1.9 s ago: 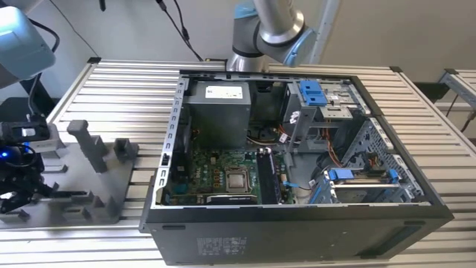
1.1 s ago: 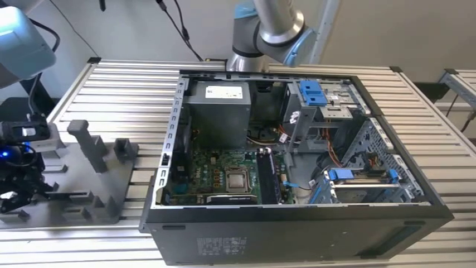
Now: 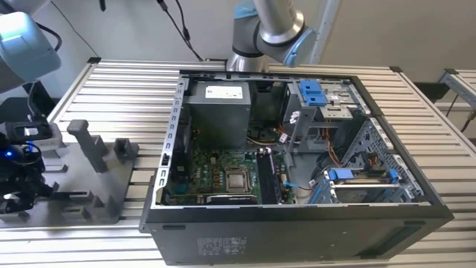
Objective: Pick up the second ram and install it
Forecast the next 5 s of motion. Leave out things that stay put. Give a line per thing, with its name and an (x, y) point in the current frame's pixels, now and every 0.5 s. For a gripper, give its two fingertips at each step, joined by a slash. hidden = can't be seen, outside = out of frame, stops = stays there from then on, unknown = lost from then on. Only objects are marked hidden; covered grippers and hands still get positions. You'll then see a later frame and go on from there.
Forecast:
dark RAM stick: (48, 196) (48, 196) (48, 196) (48, 195) (48, 194) (48, 194) (47, 193) (45, 191) (40, 186) (35, 180) (28, 173)
gripper: (48, 194)/(46, 200) (48, 194)/(46, 200) (48, 195)/(47, 201) (48, 195)/(47, 201) (48, 196)/(47, 200) (48, 196)/(47, 200) (47, 195)/(45, 199) (44, 192)/(42, 196) (39, 187)/(38, 191) (33, 182)/(32, 186) (26, 175)/(24, 179)

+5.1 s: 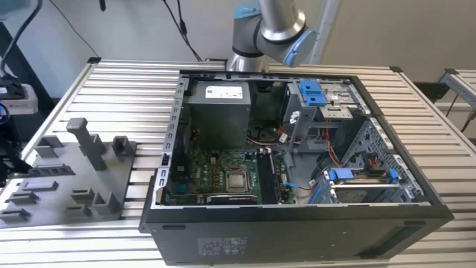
dark RAM stick: (27, 172) (22, 167) (16, 160) (9, 152) (5, 143) (3, 135) (0, 126) (0, 124) stops
gripper: (25, 174)/(23, 178) (20, 169)/(18, 173) (14, 162)/(12, 166) (5, 153)/(3, 158) outside outside outside outside outside outside outside

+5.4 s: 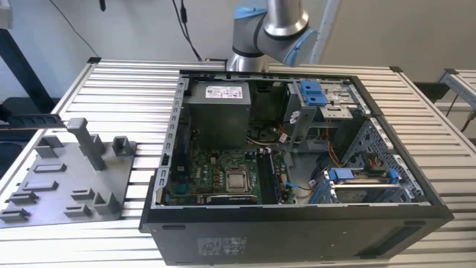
dark RAM stick: (7, 122) (18, 121) (29, 120) (40, 119) (52, 118) (63, 118) (70, 117) (78, 116) (87, 116) (96, 115) (100, 115)
gripper: (3, 122)/(1, 126) (15, 120)/(13, 125) (26, 119)/(24, 123) (37, 118)/(35, 122) (47, 117)/(45, 121) (58, 117)/(57, 121) (67, 116)/(65, 120) (73, 116)/(72, 120) (82, 115)/(81, 119) (92, 114)/(91, 118) (94, 114)/(93, 118)

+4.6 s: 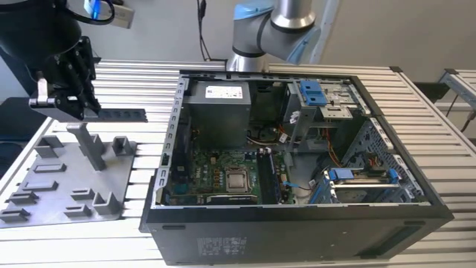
dark RAM stick: (97, 115) (101, 115) (108, 115) (119, 115) (128, 114) (137, 114) (147, 114) (156, 114) (165, 114) (176, 113) (190, 113)
gripper: (93, 114)/(92, 118) (95, 114)/(94, 118) (105, 114)/(104, 117) (114, 113)/(114, 117) (125, 113)/(124, 117) (134, 113)/(134, 116) (143, 112)/(142, 116) (150, 112)/(150, 115) (159, 111)/(158, 115) (171, 111)/(170, 114) (185, 110)/(185, 114)

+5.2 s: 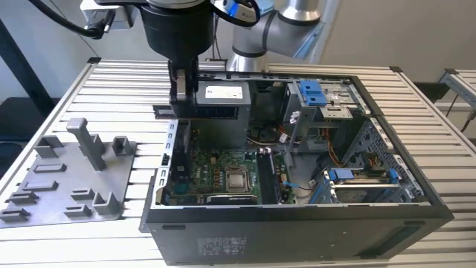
dark RAM stick: (196, 112) (208, 111) (220, 111) (231, 112) (243, 112) (254, 112) (265, 112) (271, 112) (277, 112) (282, 112) (287, 112)
gripper: (190, 110)/(190, 113) (203, 109)/(203, 113) (215, 109)/(215, 113) (226, 109)/(227, 112) (238, 109)/(238, 112) (249, 108)/(250, 112) (260, 108)/(261, 112) (270, 108)/(271, 112) (279, 108)/(280, 111) stops

